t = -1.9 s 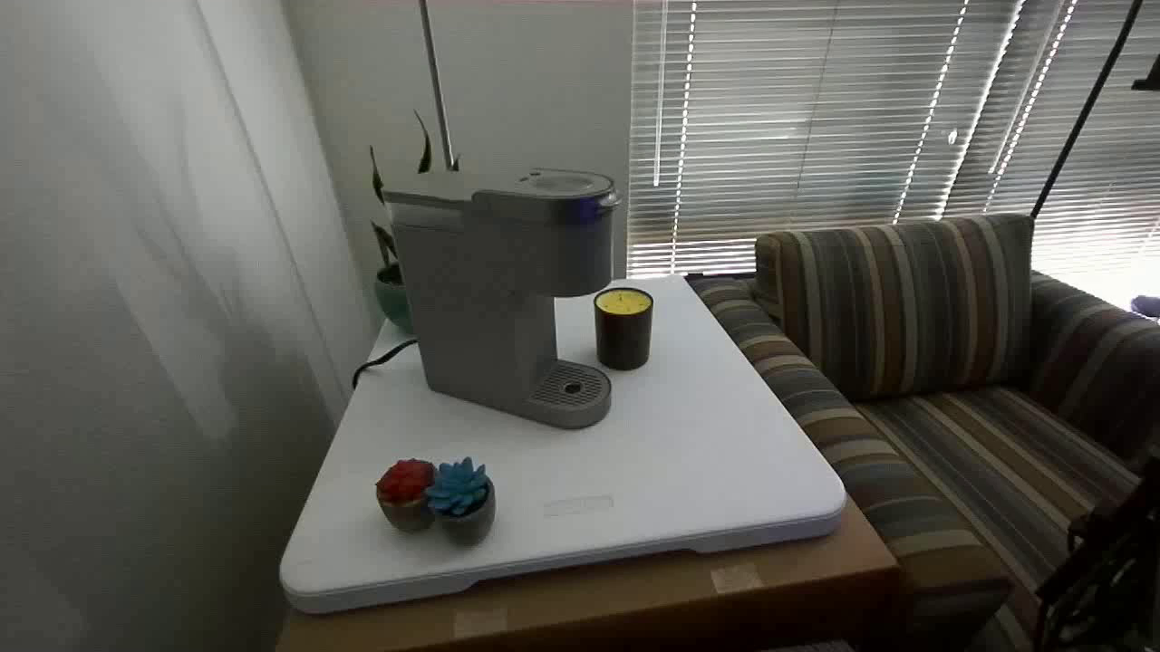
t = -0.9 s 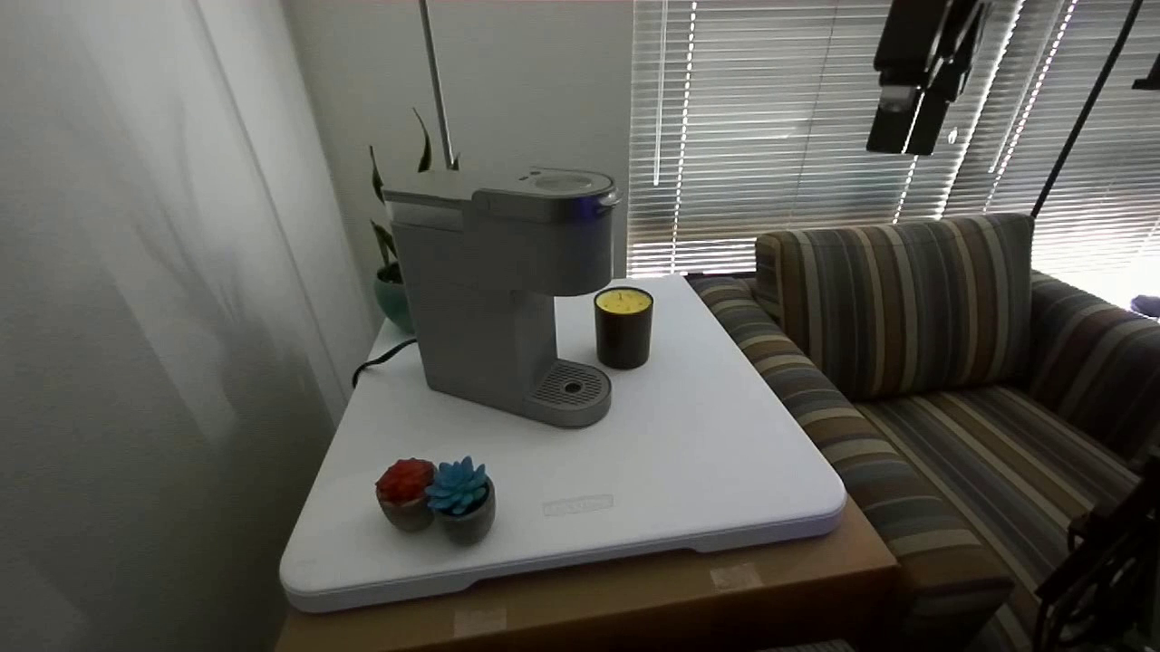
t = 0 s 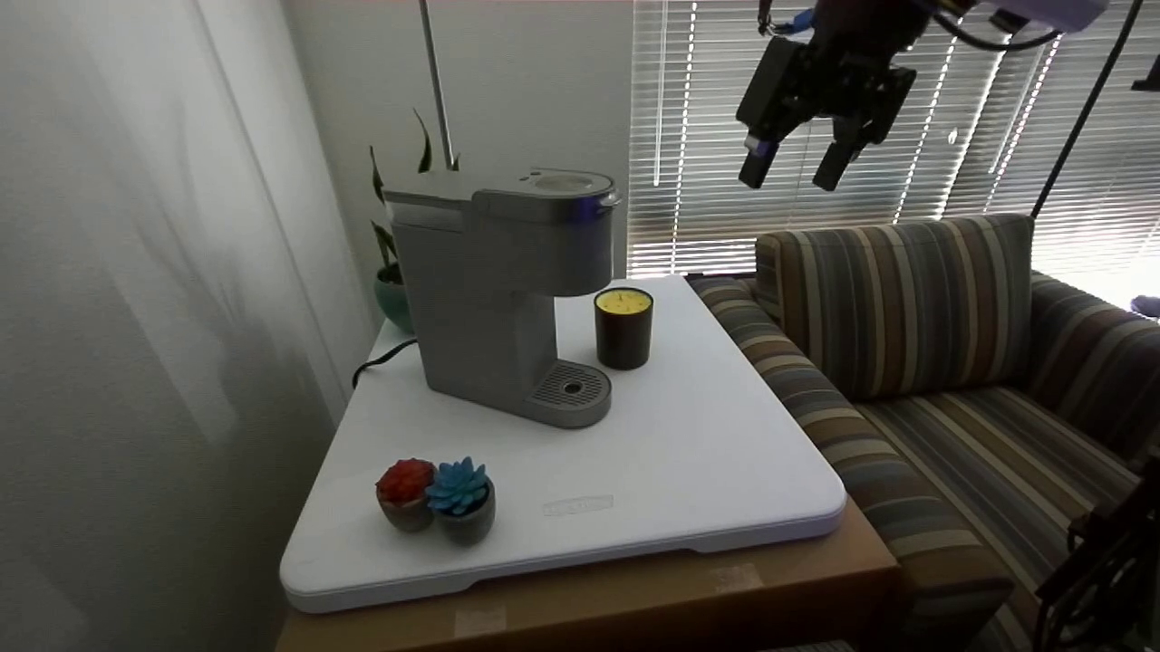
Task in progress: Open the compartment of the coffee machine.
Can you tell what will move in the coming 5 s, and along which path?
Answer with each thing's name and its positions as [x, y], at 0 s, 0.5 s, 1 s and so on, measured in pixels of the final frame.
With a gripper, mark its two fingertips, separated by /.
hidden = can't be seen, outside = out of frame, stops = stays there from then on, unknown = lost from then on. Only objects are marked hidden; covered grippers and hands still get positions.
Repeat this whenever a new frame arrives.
gripper: [815, 183]/[751, 183] [780, 202]/[703, 190] [761, 214]/[684, 199] [713, 227]/[640, 202] [719, 225]/[647, 198] [720, 238]/[660, 216] [661, 254]/[638, 246] [642, 224]/[641, 224] [631, 220]/[630, 220] [620, 216]/[619, 216] [620, 208]/[620, 208]

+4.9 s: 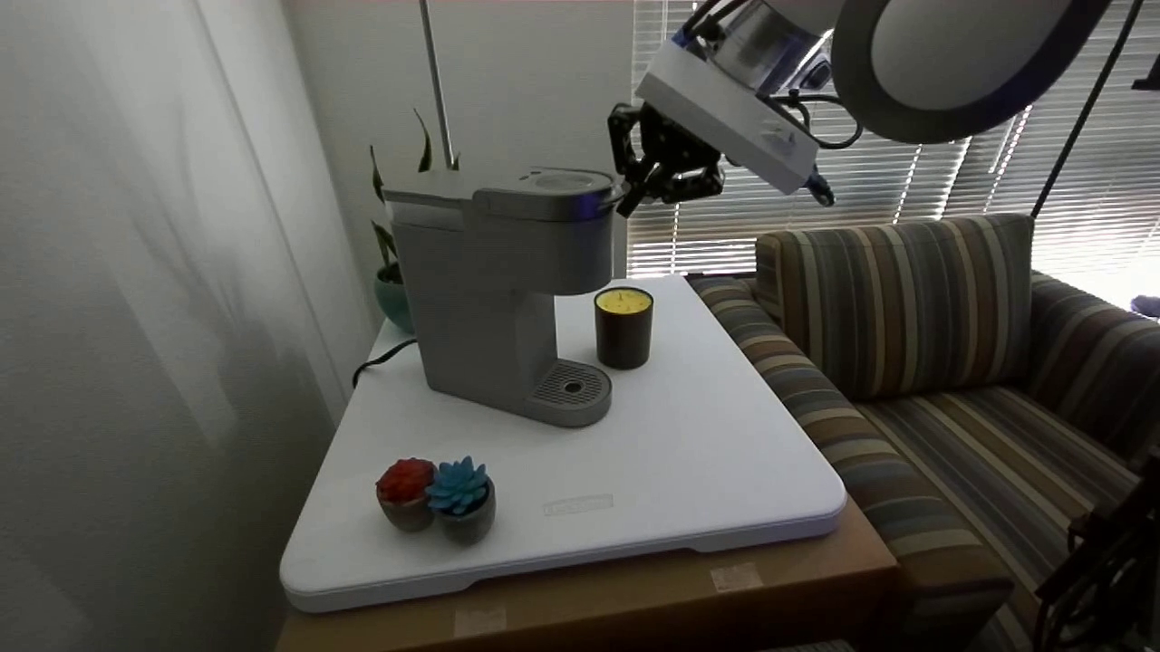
gray coffee machine lid: [546, 192] [543, 182] [541, 175] [533, 160] [523, 152] [516, 150] [513, 147] [506, 142] stops
gray coffee machine: [502, 293] [501, 289] [500, 286] [499, 280] [495, 278] [491, 277] stops
gripper: [620, 211]/[619, 210] [609, 163]/[609, 163] [604, 154]/[603, 153] [579, 108]/[579, 108] [546, 72]/[545, 71] [541, 73]/[541, 72] [531, 67]/[531, 66] [503, 57]/[502, 57] [491, 57]/[491, 56] [514, 58]/[513, 57] [553, 37]/[553, 37]

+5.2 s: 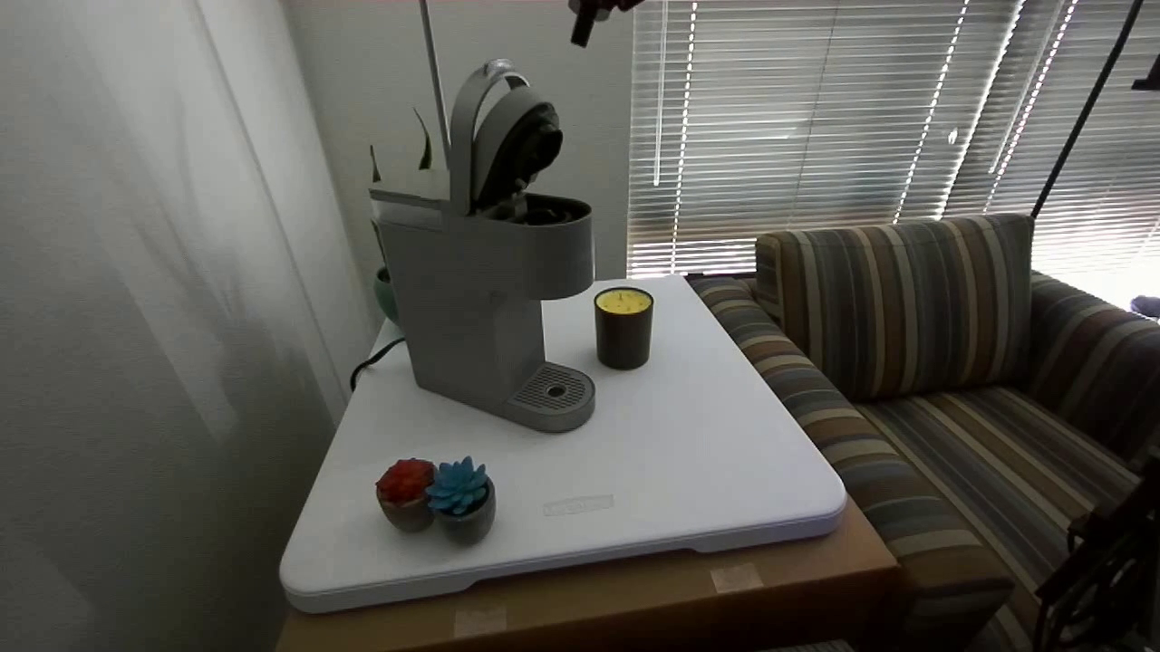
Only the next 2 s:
gripper: [574, 36]/[572, 35] [628, 40]/[627, 40] [663, 48]/[662, 48] [679, 47]/[630, 45] [704, 32]/[602, 25]

